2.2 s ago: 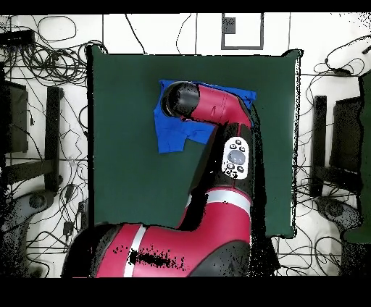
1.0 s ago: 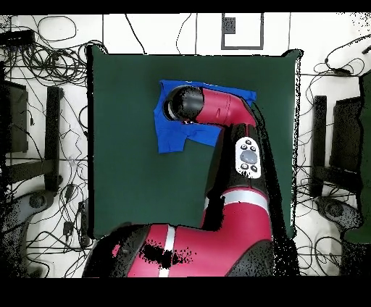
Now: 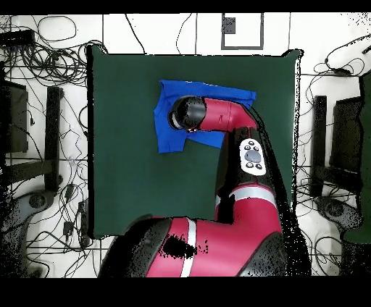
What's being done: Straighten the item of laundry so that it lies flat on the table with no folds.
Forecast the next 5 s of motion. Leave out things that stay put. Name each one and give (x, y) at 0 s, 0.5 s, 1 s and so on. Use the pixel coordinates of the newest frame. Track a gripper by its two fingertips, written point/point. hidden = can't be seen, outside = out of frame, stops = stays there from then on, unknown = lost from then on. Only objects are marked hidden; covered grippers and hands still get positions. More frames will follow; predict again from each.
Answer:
gripper: (190, 113)/(194, 123) (190, 114)/(194, 124) (190, 114)/(194, 124) (190, 115)/(194, 124) (187, 119)/(191, 129) (178, 132)/(182, 142) (170, 141)/(175, 151) (176, 133)/(180, 143) (186, 112)/(191, 121) (189, 103)/(194, 113) (194, 106)/(198, 116)

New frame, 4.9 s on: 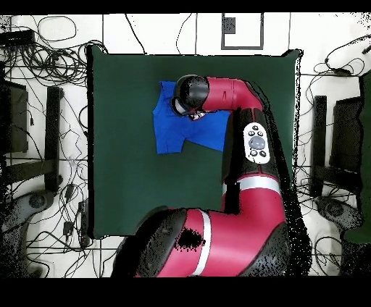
gripper: (193, 105)/(197, 115) (197, 114)/(201, 123) (197, 113)/(201, 123) (197, 113)/(201, 123) (197, 113)/(201, 123) (197, 113)/(201, 123) (196, 114)/(200, 124) (196, 115)/(200, 125) (196, 117)/(200, 127) (196, 122)/(200, 132) (196, 122)/(200, 132)

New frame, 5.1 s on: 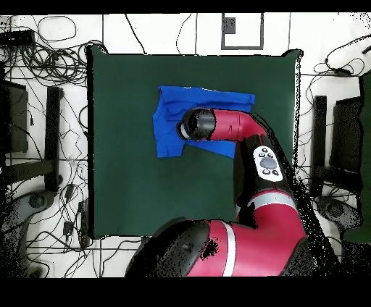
blue T-shirt: (199, 122) (199, 126) (197, 134) (195, 140) (194, 144) (194, 147) (192, 155) (191, 159) stops
gripper: (196, 122)/(200, 132) (195, 126)/(199, 136) (193, 134)/(197, 144) (191, 141)/(195, 151) (189, 146)/(194, 156) (189, 148)/(194, 157) (188, 157)/(192, 166) (186, 165)/(191, 175) (185, 174)/(190, 184) stops

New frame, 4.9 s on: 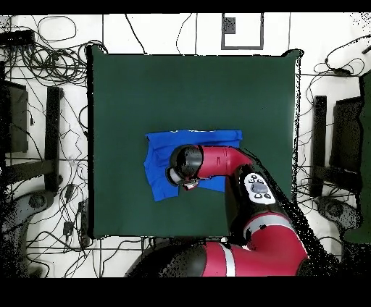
gripper: (185, 176)/(191, 185) (184, 169)/(190, 178) (181, 151)/(186, 160) (180, 129)/(185, 139) (179, 123)/(184, 133) (179, 122)/(184, 132) (174, 121)/(179, 131) (173, 110)/(178, 120) stops

